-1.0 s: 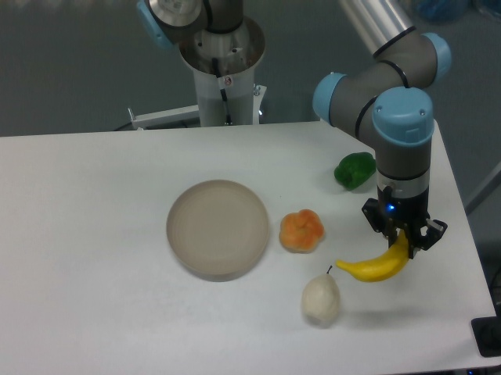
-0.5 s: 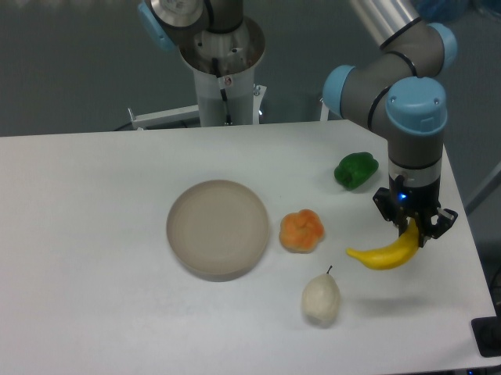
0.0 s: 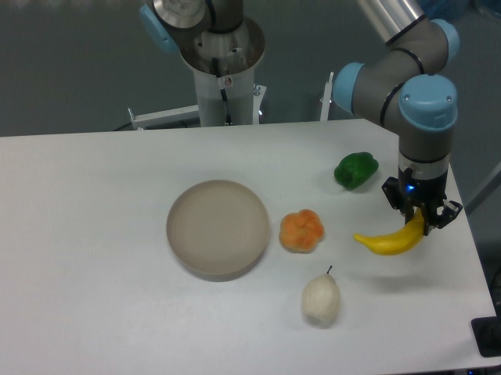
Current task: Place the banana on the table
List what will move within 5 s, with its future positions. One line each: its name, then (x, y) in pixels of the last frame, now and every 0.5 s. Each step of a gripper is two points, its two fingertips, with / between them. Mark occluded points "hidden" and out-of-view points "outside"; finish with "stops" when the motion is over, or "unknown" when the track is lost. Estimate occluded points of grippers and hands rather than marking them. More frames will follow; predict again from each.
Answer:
yellow banana: (403, 234) (402, 241) (400, 247) (398, 252) (397, 256) stops
gripper: (425, 229)/(413, 224) (418, 235)/(408, 230) (417, 244)/(406, 242) (407, 248)/(397, 247) (406, 250)/(396, 249) (406, 250)/(395, 249) (412, 251)/(393, 248) (434, 249)/(392, 245) (465, 244)/(415, 242) (481, 245)/(430, 235) (472, 250)/(421, 235)

